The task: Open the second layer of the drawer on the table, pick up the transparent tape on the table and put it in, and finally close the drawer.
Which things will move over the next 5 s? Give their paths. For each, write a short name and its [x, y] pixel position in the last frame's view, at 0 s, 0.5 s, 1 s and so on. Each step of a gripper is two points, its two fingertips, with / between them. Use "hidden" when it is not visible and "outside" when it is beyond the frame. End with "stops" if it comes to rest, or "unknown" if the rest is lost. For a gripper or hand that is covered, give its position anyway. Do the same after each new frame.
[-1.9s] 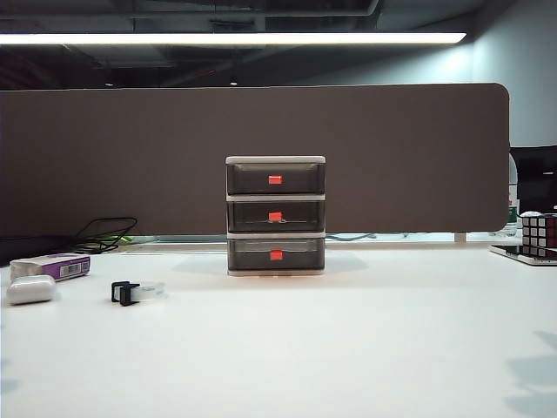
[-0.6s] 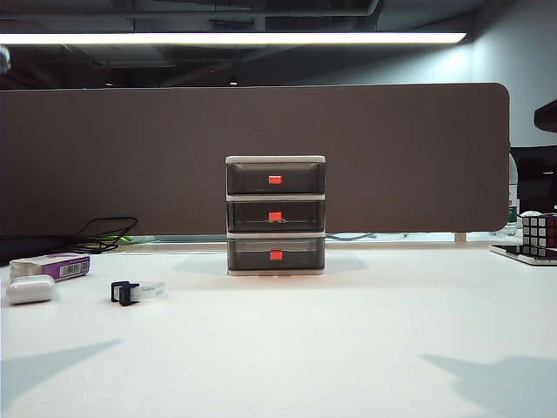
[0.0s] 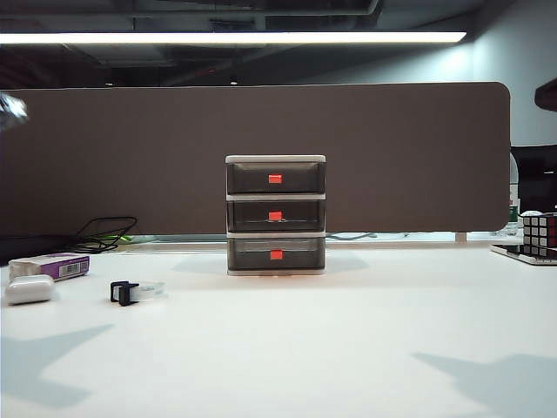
robot's left gripper: [22, 123]/[26, 119] [163, 167]/[174, 157] [242, 186]/[254, 173] [279, 183]/[297, 170] [271, 191]/[297, 188] [259, 213]/[296, 210] [253, 219]/[288, 216] [262, 211]/[296, 207] [253, 222]/[286, 219] [259, 215]/[291, 211] [269, 214]/[280, 213]
robot's right gripper: [547, 87]/[547, 87] [496, 76]/[496, 76] [410, 114]/[410, 114] [374, 126]/[374, 126] [369, 126]/[369, 126] [349, 149]/[349, 149] [346, 152]/[346, 152] stops

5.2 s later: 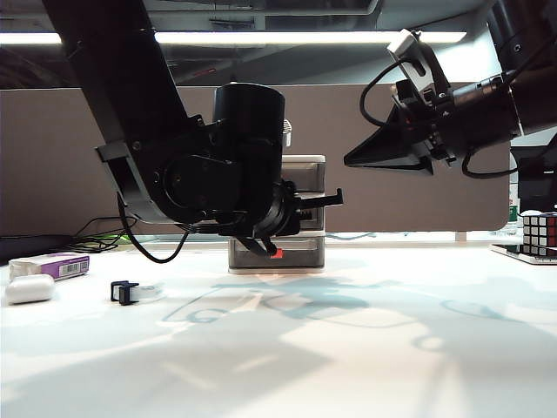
robot's left gripper: [272, 217]/[277, 217] [270, 223]/[275, 223] [267, 226]/[272, 226] [260, 253]/[265, 253] [256, 232]/[287, 227] [270, 219]/[295, 216] [269, 221]/[293, 218] [264, 216]/[287, 214] [271, 220]/[290, 218] [278, 219]/[284, 218] [277, 219]/[282, 219]
robot's right gripper: [346, 154]/[346, 154] [320, 160]/[320, 160] [293, 160]/[293, 160] [296, 171]/[296, 171] [288, 171]/[288, 171] [278, 170]/[278, 170] [283, 176]/[283, 176] stops

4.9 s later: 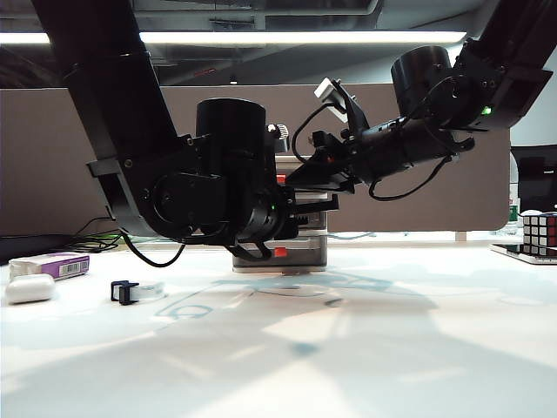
transparent tape with black dispenser: [138, 293] [138, 293] [138, 293] [138, 293] [138, 293] [138, 293] [138, 293] [138, 293] hidden [118, 289] [118, 289]
robot's left gripper: [277, 218]/[282, 218] [274, 223]/[279, 222] [277, 232]/[283, 231] [272, 237]/[278, 237] [256, 261]/[302, 259] [167, 238]/[213, 241] [77, 273]/[114, 284] [116, 278]/[155, 306] [103, 276]/[145, 301] [99, 275]/[137, 285] [117, 278]/[149, 288]

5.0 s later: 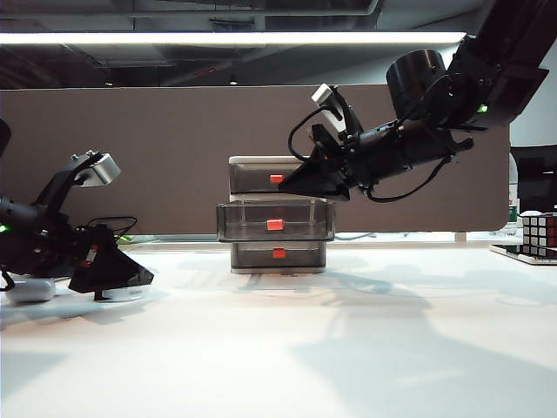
transparent tape with black dispenser: [118, 289] [121, 289] [122, 289] [125, 285] [181, 190] [234, 155] [261, 190] [266, 226] stops
white earbud case: [30, 289] [19, 294] [3, 298] stops
robot's left gripper: [117, 279]/[149, 289] [105, 285]/[138, 295] [108, 285]/[139, 294] [121, 291]/[138, 296] [158, 193]/[174, 196] [238, 170]/[253, 172] [254, 189]/[276, 192] [253, 170]/[267, 171] [246, 179]/[247, 179] [253, 210]/[256, 210] [249, 226]/[252, 227]
robot's right gripper: [279, 182]/[279, 182] [280, 182]/[280, 182] [279, 182]/[279, 182] [280, 181]/[280, 181] [279, 181]/[279, 181] [279, 181]/[279, 181] [279, 180]/[279, 180] [278, 179]/[278, 179] [280, 106]/[280, 106] [275, 137]/[275, 137] [276, 146]/[276, 146]

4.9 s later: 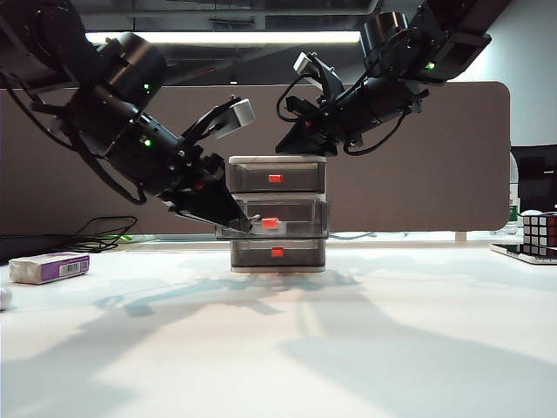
robot's left gripper: [247, 229]/[250, 229] [253, 210]/[255, 211] [257, 200]/[260, 201] [259, 159]/[262, 159] [141, 74]/[144, 74] [49, 47]/[54, 46] outside outside outside outside outside
robot's right gripper: [276, 145]/[276, 145] [276, 147]/[276, 147] [276, 149]/[276, 149] [274, 148]/[274, 148] [315, 28]/[315, 28] [411, 67]/[411, 67] [504, 132]/[504, 132] [547, 142]/[547, 142] outside outside outside

